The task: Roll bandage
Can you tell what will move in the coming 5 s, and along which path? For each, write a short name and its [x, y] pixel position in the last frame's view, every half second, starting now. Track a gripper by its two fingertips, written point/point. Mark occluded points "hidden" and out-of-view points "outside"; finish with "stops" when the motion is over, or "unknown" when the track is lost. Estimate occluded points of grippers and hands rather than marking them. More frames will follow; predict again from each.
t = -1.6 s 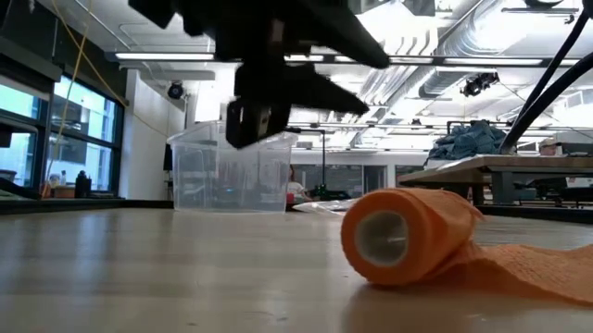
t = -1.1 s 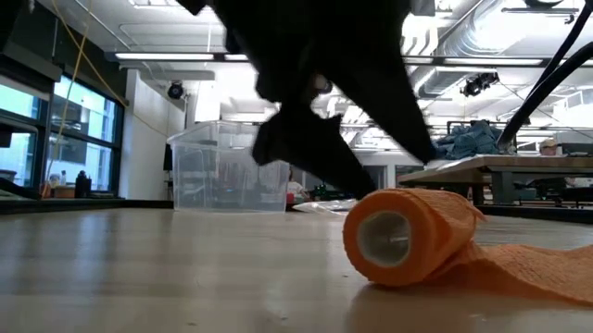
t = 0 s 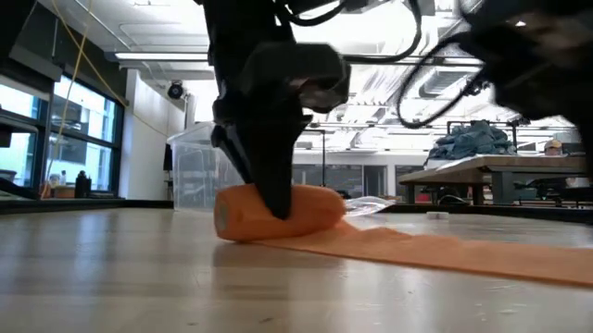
orange bandage roll: [357, 236] [300, 229] [258, 224] [271, 222] [285, 220] [290, 223] [294, 227] [297, 231] [321, 232] [422, 234] [448, 234]
robot's left gripper: [272, 218]/[275, 218] [220, 199]/[224, 198] [150, 201]/[154, 199] [153, 199]/[157, 196] [119, 209]/[123, 207] [109, 212]/[130, 204] [120, 207]/[148, 195] [110, 208]/[136, 202] [102, 208]/[127, 205] [105, 203]/[130, 197] [119, 198]/[145, 190]
robot's right gripper: outside [457, 179]/[457, 179] [409, 193]/[409, 193] [403, 231]/[403, 231] [477, 257]/[477, 257] [475, 259]/[475, 259] [481, 261]/[481, 261] [514, 268]/[514, 268] outside outside outside

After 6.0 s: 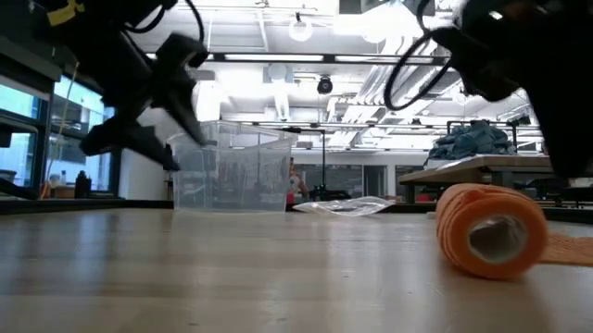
orange bandage roll: [500, 234] [500, 234] [500, 234] [436, 232] [329, 228] [330, 228] [330, 228] [332, 228] [338, 228] [361, 233] [377, 237]
robot's left gripper: [180, 170]/[204, 147] [199, 204]/[226, 165] [198, 203]/[227, 156] [272, 66]/[281, 19] [214, 66]/[223, 27] [240, 90]/[255, 39] [269, 127]/[271, 124] [290, 143]/[290, 143] [259, 198]/[259, 198] [187, 193]/[187, 193] [308, 98]/[308, 98]
robot's right gripper: [567, 181]/outside [488, 128]/[558, 168] [477, 185]/[555, 220] [265, 56]/[293, 103] [292, 28]/[326, 81] [427, 197]/[449, 208] [492, 240]/[492, 240] [461, 252]/[461, 252] [558, 274]/[558, 274] outside outside

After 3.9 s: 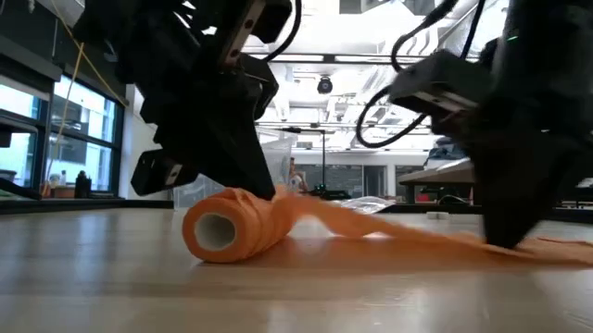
orange bandage roll: [334, 227] [357, 232] [380, 237] [367, 237] [354, 238] [341, 239] [360, 238] [375, 237] stops
robot's left gripper: [263, 200]/[263, 200] [211, 190]/[211, 190] [284, 89]/[284, 89] [339, 159]/[339, 159] [355, 175]/[355, 175] [286, 222]/[286, 222] [222, 187]/[222, 187] [291, 125]/[291, 125] [319, 191]/[319, 191] [272, 201]/[272, 201] [275, 146]/[275, 146]
robot's right gripper: [517, 266]/[517, 266] outside outside outside outside outside outside outside outside outside outside

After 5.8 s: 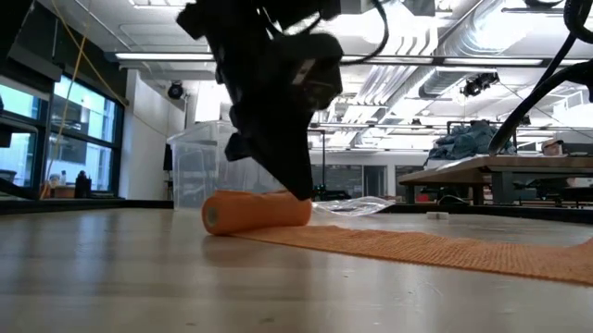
orange bandage roll: [371, 240] [367, 240] [378, 238] [372, 237] [366, 236] [362, 236] [363, 235] [363, 235] [363, 235] [363, 235] [335, 235]
clear plastic bin: [232, 167] [232, 167] [232, 167] [232, 167] [232, 167] [232, 167] [232, 167] [243, 168] stops
robot's left gripper: [306, 196]/[307, 196] [262, 213]/[262, 213] [261, 209]/[261, 209] [219, 226]/[219, 226] [198, 232]/[198, 232] [227, 215]/[227, 215] [252, 168]/[252, 168] [250, 171]/[250, 171] [244, 190]/[244, 190] [240, 196]/[240, 196] [195, 206]/[195, 206]

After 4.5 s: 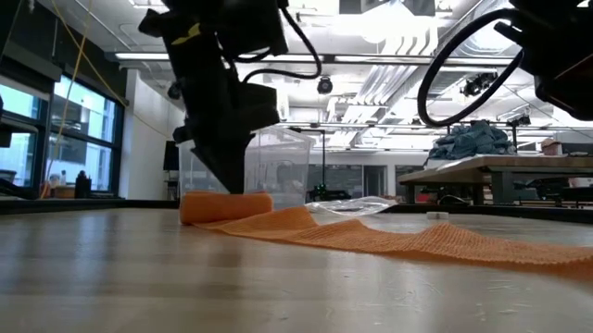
orange bandage roll: [363, 235] [335, 235] [259, 233] [252, 232] [246, 231] [246, 231] [247, 231] [247, 231] [254, 234] [268, 237] [278, 238]
robot's left gripper: [240, 196]/[240, 196] [195, 206]/[195, 206] [111, 217]/[111, 217] [120, 189]/[120, 189] [133, 157]/[133, 157] [161, 172]/[161, 172] [178, 182]/[178, 182] [188, 176]/[188, 176] [194, 175]/[194, 175] [192, 177]/[192, 177] [169, 181]/[169, 181]
robot's right gripper: outside outside outside [571, 207]/[571, 207] [479, 165]/[479, 165] [460, 212]/[460, 212] outside outside [551, 233]/[551, 233] outside outside

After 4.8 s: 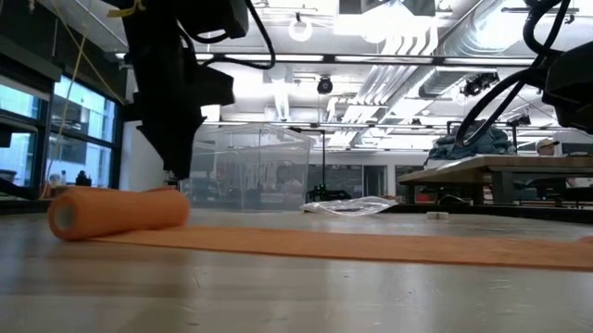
orange bandage roll: [278, 238] [279, 238] [280, 238] [307, 238] [323, 239] [323, 239] [350, 238] [404, 238] [423, 239] [429, 239] [438, 236]
robot's left gripper: [184, 180]/[184, 180] [133, 178]/[133, 178] [94, 222]/[94, 222] [142, 196]/[142, 196] [230, 170]/[230, 170] [130, 176]/[130, 176] [163, 250]/[163, 250] [324, 109]/[324, 109] [306, 115]/[306, 115] [317, 230]/[317, 230] [364, 193]/[364, 193]

